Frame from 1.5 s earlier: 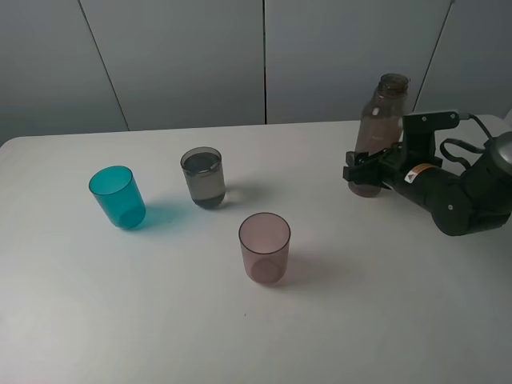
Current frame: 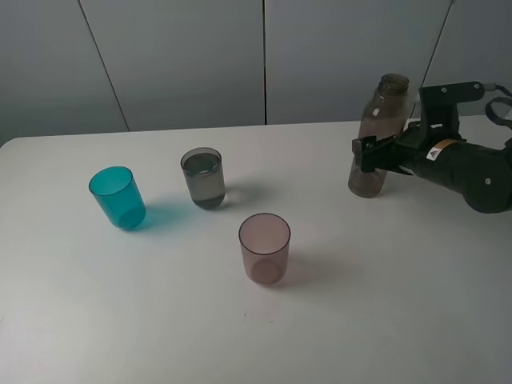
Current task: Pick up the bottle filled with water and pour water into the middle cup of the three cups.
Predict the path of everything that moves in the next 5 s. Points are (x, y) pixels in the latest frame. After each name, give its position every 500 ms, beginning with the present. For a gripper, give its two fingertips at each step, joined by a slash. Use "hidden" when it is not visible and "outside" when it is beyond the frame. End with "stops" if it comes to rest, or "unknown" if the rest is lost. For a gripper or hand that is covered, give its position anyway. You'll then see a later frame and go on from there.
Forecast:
black robot gripper: (362, 166)/(354, 145) (380, 127)/(370, 105) (394, 98)/(382, 74) outside outside outside outside outside outside outside outside

